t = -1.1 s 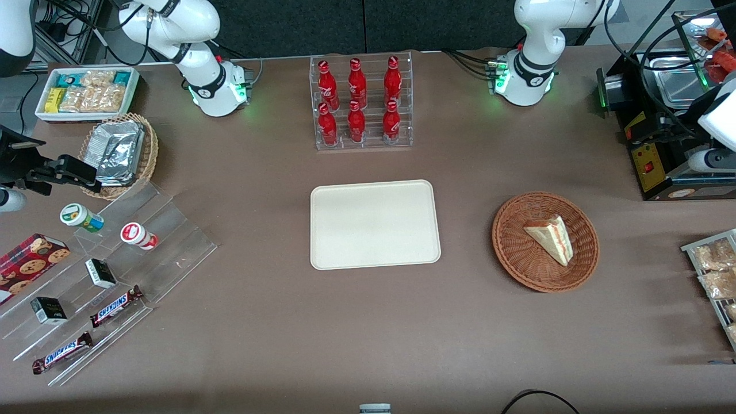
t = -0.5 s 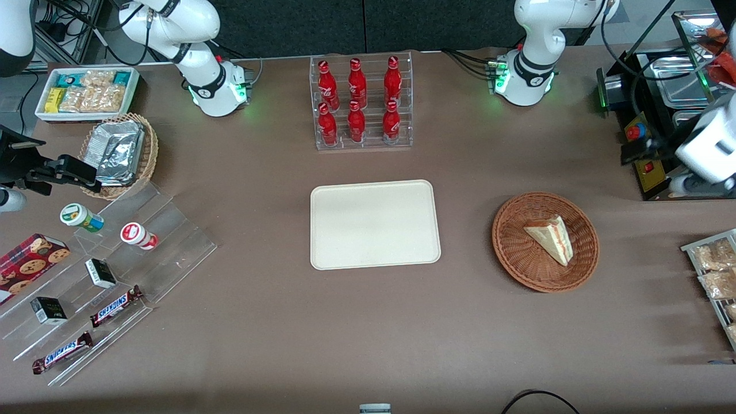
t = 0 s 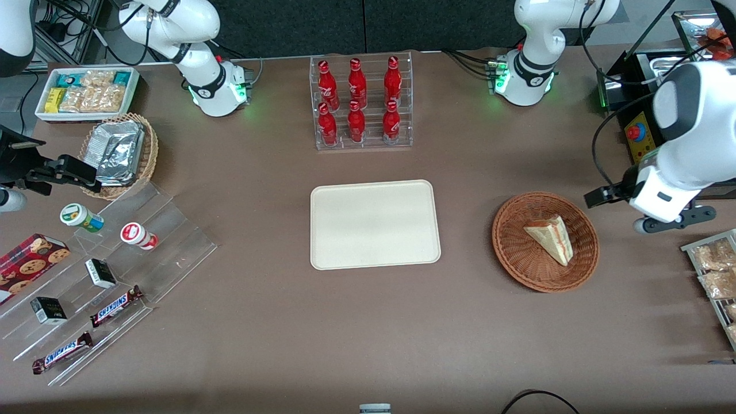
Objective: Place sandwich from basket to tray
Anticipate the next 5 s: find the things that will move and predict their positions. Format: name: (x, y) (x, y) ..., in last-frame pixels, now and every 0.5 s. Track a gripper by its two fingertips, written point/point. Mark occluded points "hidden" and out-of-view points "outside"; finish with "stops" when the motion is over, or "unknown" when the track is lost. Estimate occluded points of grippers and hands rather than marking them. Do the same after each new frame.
wrapped triangular sandwich: (552, 238) (552, 238) (552, 238) (552, 238) (552, 238) (547, 227) (540, 214) (514, 202) (447, 197) (394, 201) (382, 209)
gripper: (589, 205)/(626, 195) (559, 226)/(584, 206) (547, 229)/(568, 208) (542, 232)/(562, 212) (542, 235)/(561, 215) (548, 237)/(555, 229) (558, 218)/(562, 214) (508, 180)/(515, 177) (441, 174)/(448, 172) (386, 178)/(392, 177) (368, 194)/(374, 193)

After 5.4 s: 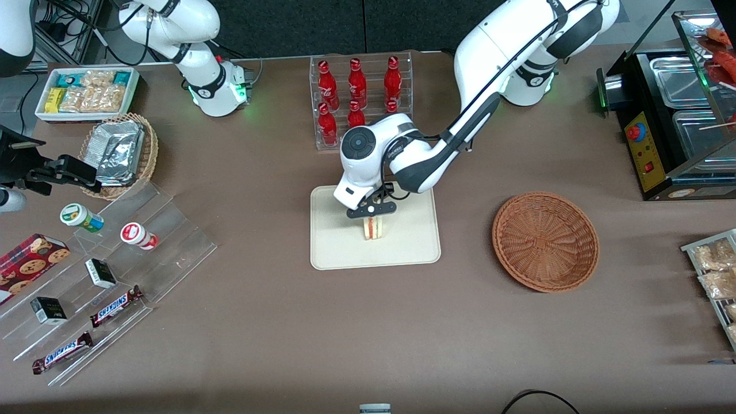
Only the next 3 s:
gripper: (368, 202)/(374, 202) (366, 203)/(377, 201) (360, 204)/(390, 197) (393, 195)/(427, 181) (441, 182)/(479, 168) (517, 159)/(563, 152) (606, 130)/(657, 129)

